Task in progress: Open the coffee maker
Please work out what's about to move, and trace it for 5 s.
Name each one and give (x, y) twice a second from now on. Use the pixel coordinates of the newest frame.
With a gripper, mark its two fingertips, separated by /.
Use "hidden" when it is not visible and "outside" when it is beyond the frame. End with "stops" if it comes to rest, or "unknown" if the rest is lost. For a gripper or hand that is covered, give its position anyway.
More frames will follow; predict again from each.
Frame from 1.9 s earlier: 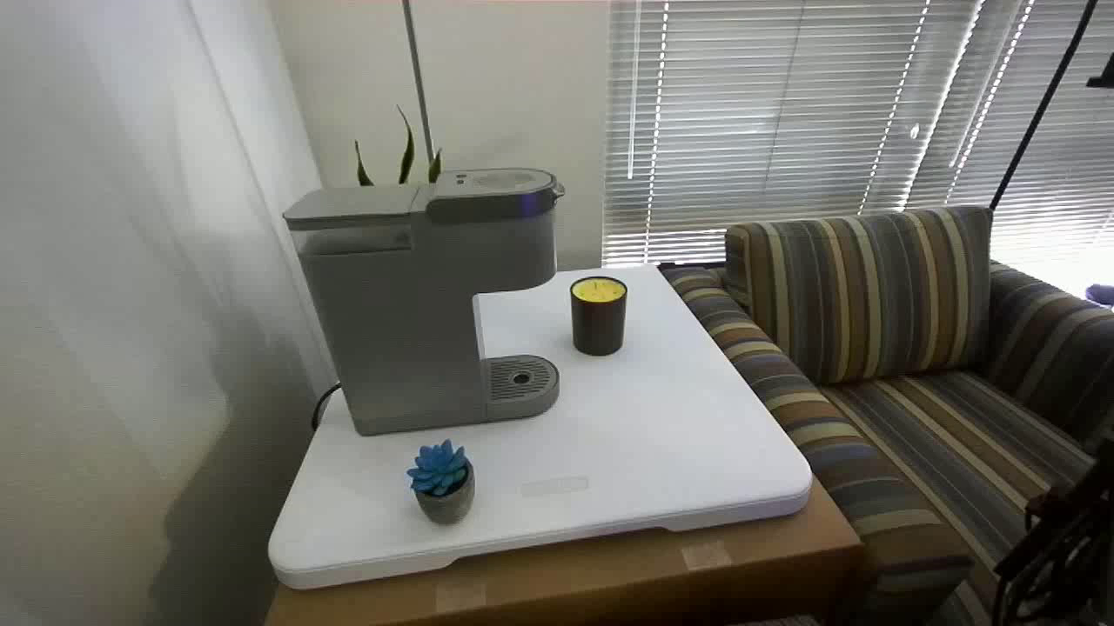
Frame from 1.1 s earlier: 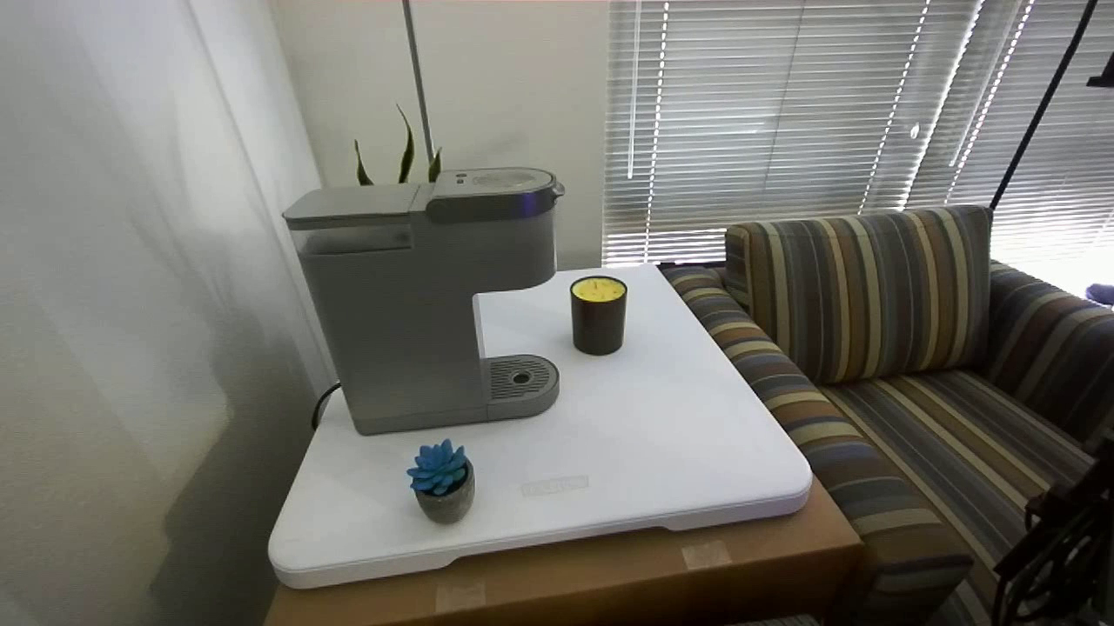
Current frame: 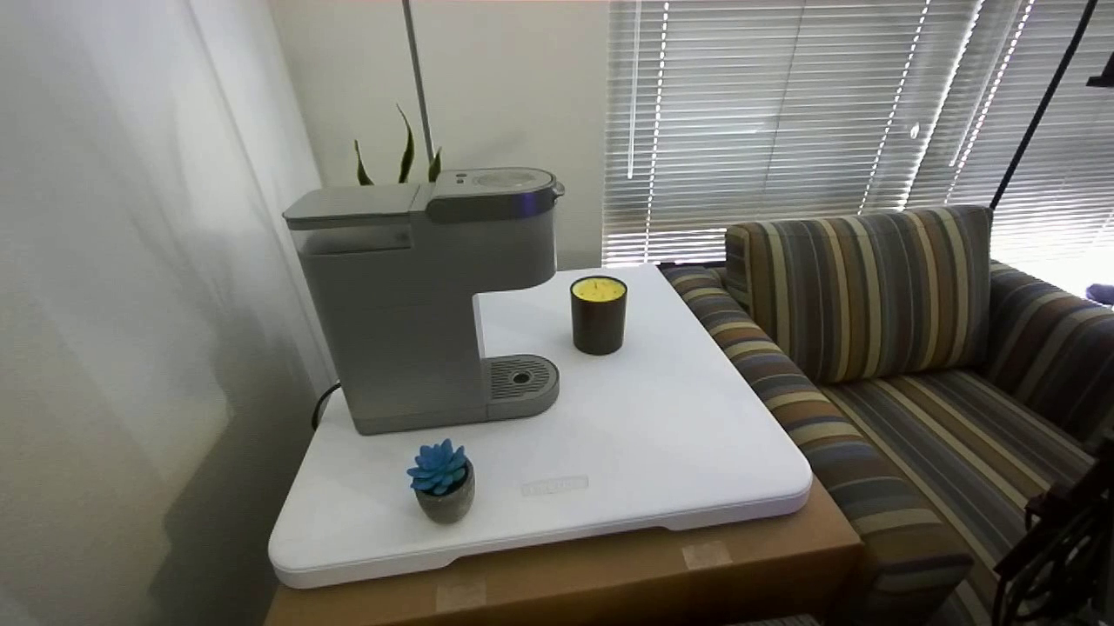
gripper: outside outside outside outside outside/(1112, 4) (1036, 65)/(1010, 90) (1006, 68)/(951, 76) (945, 93)/(870, 87) (840, 113)/(755, 85) (762, 195)/(682, 164) (738, 191)/(660, 153)

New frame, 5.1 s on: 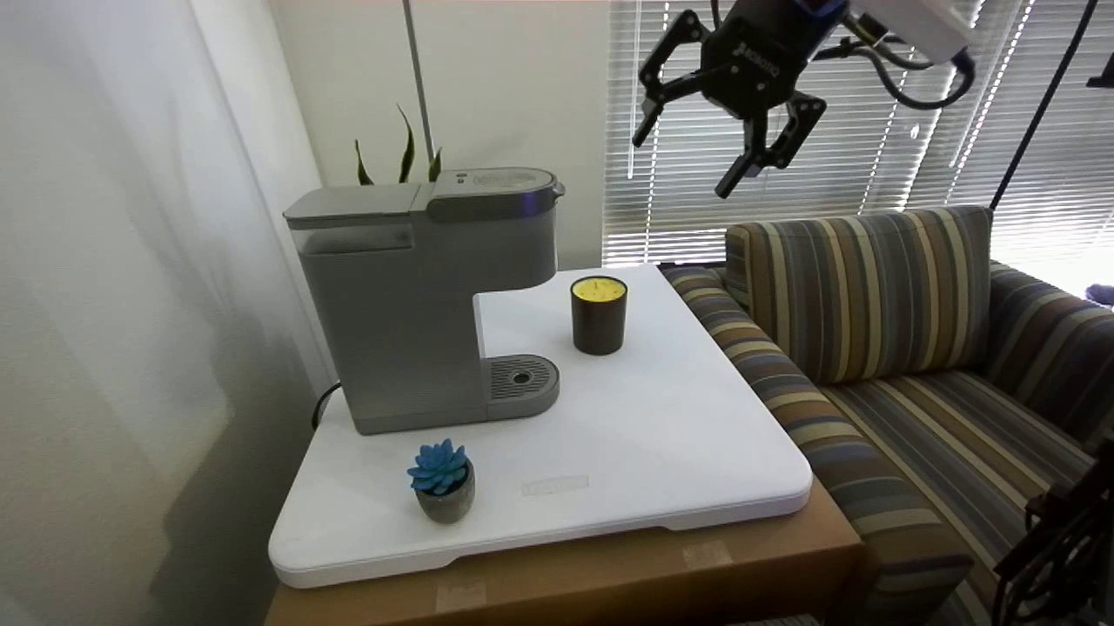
gripper: (715, 192)/(639, 148) (718, 219)/(650, 192) (711, 213)/(647, 190) (685, 222)/(630, 203) (618, 201)/(598, 194) (602, 210)/(602, 210) (584, 217)/(583, 217) (570, 217)/(569, 217) (565, 194)/(564, 193) (550, 159)/(549, 158) (546, 152)/(545, 152)

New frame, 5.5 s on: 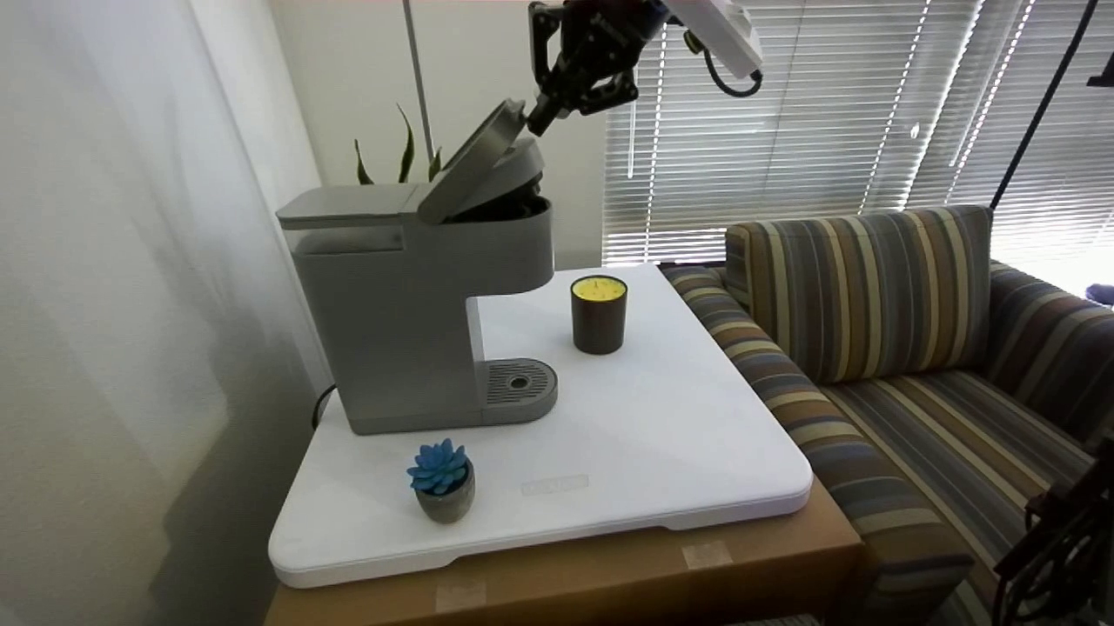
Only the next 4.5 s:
gray coffee maker lid: (482, 167) (476, 160) (469, 152) (453, 148) (426, 150) (427, 150) (432, 152) stops
gray coffee maker: (418, 304) (418, 304) (417, 305) (407, 307) (384, 309) stops
gripper: (532, 132)/(531, 132) (518, 116)/(517, 115) (504, 101)/(503, 101) (469, 90)/(469, 90) (439, 91)/(439, 91) (442, 90)/(442, 90) (458, 61)/(457, 61) (481, 12)/(480, 12) (506, 2)/outside outside

